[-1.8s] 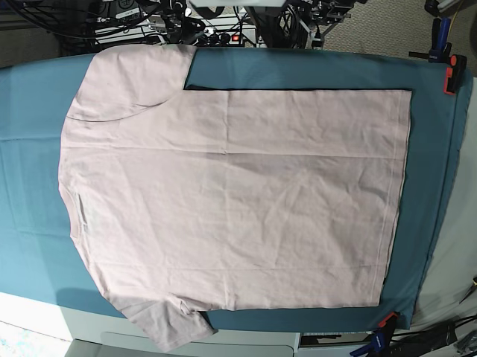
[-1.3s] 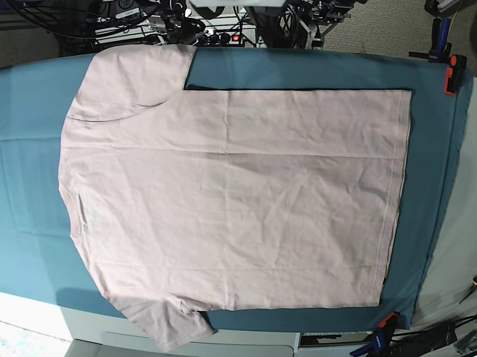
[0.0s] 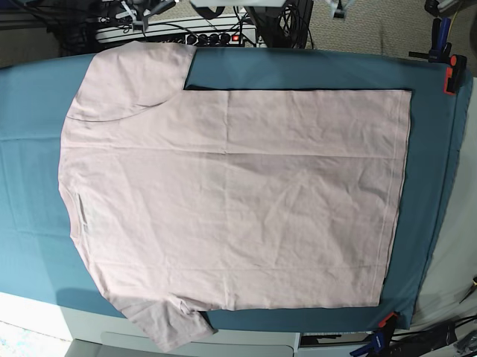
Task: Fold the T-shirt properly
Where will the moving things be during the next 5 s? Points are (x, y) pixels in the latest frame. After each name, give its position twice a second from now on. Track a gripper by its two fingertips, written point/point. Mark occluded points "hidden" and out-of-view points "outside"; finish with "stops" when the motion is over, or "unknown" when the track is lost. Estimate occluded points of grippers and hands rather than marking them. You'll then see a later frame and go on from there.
robot's left gripper: outside outside outside (388, 39)/(388, 39) (391, 51)/(390, 51) (391, 55)/(390, 54) (390, 62)/(389, 62) (419, 99)/(408, 98) (427, 109)/(419, 111) (420, 110)/(412, 112) (391, 105)/(384, 105)
robot's right gripper: (158, 2)/(158, 2) outside (51, 57)/(51, 57) (41, 87)/(40, 85) (70, 80)/(63, 73) (108, 89)/(103, 83) (112, 78)/(109, 75) stops

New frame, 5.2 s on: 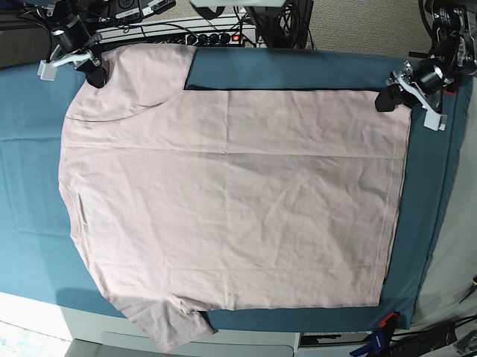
pale pink T-shirt: (225, 190) (225, 190) (225, 187) (221, 178) (217, 163) (216, 153) (215, 146) (215, 144) (214, 153) (211, 170) (210, 177)
robot's left gripper: (388, 108)/(381, 108) (385, 108)/(384, 108) (382, 94)/(381, 94) (381, 90)/(381, 90) (377, 65)/(376, 65) (372, 46)/(371, 46) (371, 38)/(370, 38) (369, 35)/(368, 35) (367, 53)/(366, 52) (372, 95)/(370, 94) (379, 141)/(378, 141)
robot's right gripper: (112, 76)/(111, 75) (114, 76)/(113, 75) (112, 71)/(112, 71) (102, 56)/(101, 55) (94, 36)/(94, 36) (91, 26)/(90, 26) (78, 20)/(77, 20) (78, 18)/(78, 17) (77, 57)/(77, 56) (63, 109)/(62, 108) (98, 150)/(98, 150)

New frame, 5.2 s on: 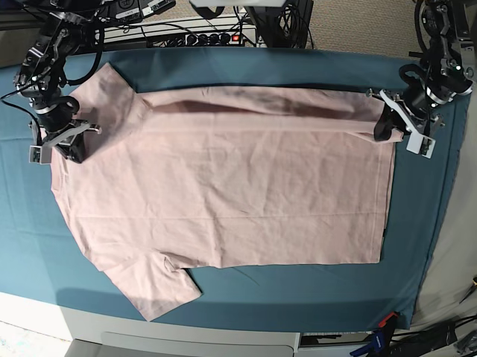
robot's left gripper: (379, 141)/(378, 141) (384, 148)/(382, 148) (406, 157)/(385, 153) (437, 155)/(415, 150) (456, 160)/(433, 155) (456, 160)/(433, 155) (456, 160)/(433, 155) (456, 160)/(433, 155) (456, 160)/(433, 155) (448, 148)/(426, 143) (435, 147)/(413, 139)
robot's right gripper: (88, 154)/(87, 154) (78, 153)/(77, 152) (83, 151)/(66, 147) (58, 90)/(48, 81) (97, 90)/(88, 82) (98, 98)/(97, 98) (106, 145)/(105, 145) (127, 185)/(126, 185) (131, 199)/(115, 196) (55, 163)/(42, 156) (43, 126)/(35, 117)

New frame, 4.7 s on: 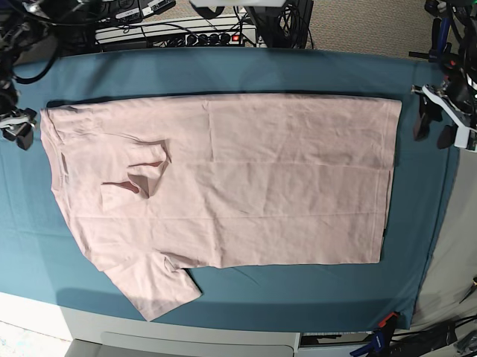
pale pink T-shirt: (212, 184) (212, 184) (212, 184) (212, 184) (212, 184) (212, 183) (210, 179) (207, 168) (207, 161) stops
robot's left gripper: (439, 148)/(417, 141) (434, 147)/(413, 139) (435, 133)/(416, 130) (428, 118)/(414, 120) (377, 120)/(363, 119) (372, 116)/(369, 116) (380, 116)/(379, 115) (383, 100)/(381, 99) (382, 88)/(380, 88) (381, 85)/(380, 85) (381, 83)/(380, 82)
robot's right gripper: (34, 142)/(22, 135) (57, 129)/(53, 120) (66, 122)/(65, 121) (65, 124)/(65, 123) (66, 123)/(66, 123) (66, 124)/(66, 123) (68, 119)/(67, 119) (57, 92)/(57, 91) (57, 85)/(57, 84) stops

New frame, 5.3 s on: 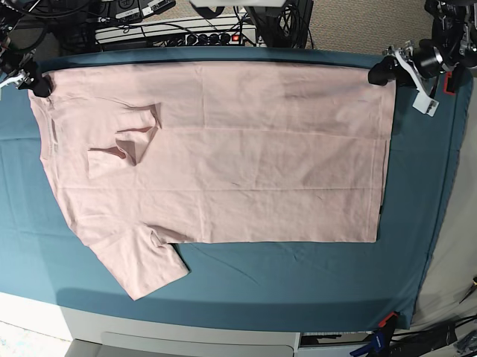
robot's left gripper: (386, 86)/(375, 83) (443, 114)/(431, 110) (442, 208)/(429, 204) (405, 244)/(395, 247) (382, 228)/(373, 233) (355, 232)/(354, 232) (351, 236)/(350, 237) (349, 236)/(348, 237) (347, 236)/(347, 236) (347, 236)/(346, 236) (348, 231)/(348, 231)
robot's right gripper: (54, 88)/(51, 84) (29, 121)/(26, 117) (11, 223)/(7, 218) (91, 234)/(83, 233) (93, 234)/(84, 233) (77, 232)/(68, 231) (48, 211)/(34, 204) (84, 216)/(70, 208) (75, 214)/(60, 207) (90, 219)/(76, 212) (81, 214)/(80, 214)

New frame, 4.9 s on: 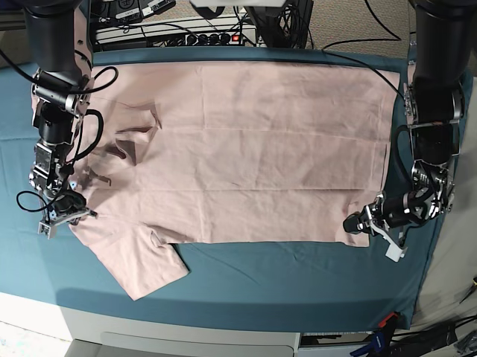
pale pink T-shirt: (206, 157) (208, 157) (209, 151) (206, 142) (205, 134) (204, 129) (203, 129) (204, 128) (204, 125) (205, 122) (205, 120)
robot's left gripper: (348, 233)/(348, 233) (350, 232)/(350, 232) (371, 230)/(370, 230) (374, 195)/(373, 195) (375, 184)/(375, 184) (382, 178)/(382, 178) (380, 168)/(380, 168) (381, 175)/(380, 175) (379, 160)/(379, 160) stops
robot's right gripper: (83, 216)/(79, 214) (83, 207)/(81, 207) (75, 188)/(74, 188) (70, 181)/(68, 181) (66, 162)/(65, 162) (63, 156)/(62, 156) (60, 188)/(59, 187) (66, 169)/(65, 169) (67, 140)/(66, 141) (60, 136)/(59, 137) (53, 132)/(52, 132)

